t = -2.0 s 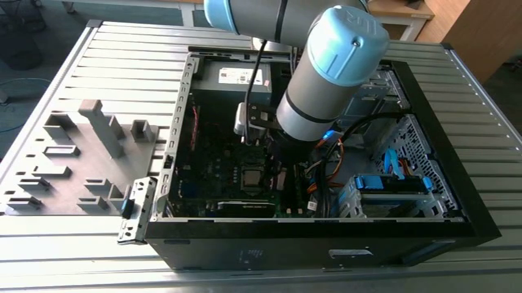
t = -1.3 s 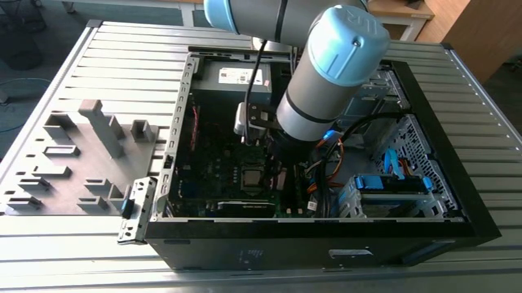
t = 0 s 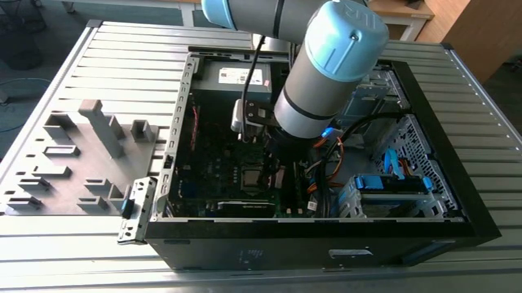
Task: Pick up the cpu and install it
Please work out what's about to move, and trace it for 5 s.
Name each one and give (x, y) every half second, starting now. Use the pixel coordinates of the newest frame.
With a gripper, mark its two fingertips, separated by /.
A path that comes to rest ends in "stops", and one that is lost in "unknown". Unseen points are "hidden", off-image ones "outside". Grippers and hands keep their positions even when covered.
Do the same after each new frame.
gripper: (264, 180)/(264, 180) (262, 180)/(262, 180) (262, 179)/(262, 179) (262, 178)/(262, 178) (262, 178)/(262, 178) (263, 175)/(263, 175) (263, 173)/(263, 173) (262, 170)/(262, 170) (263, 166)/(263, 167) stops

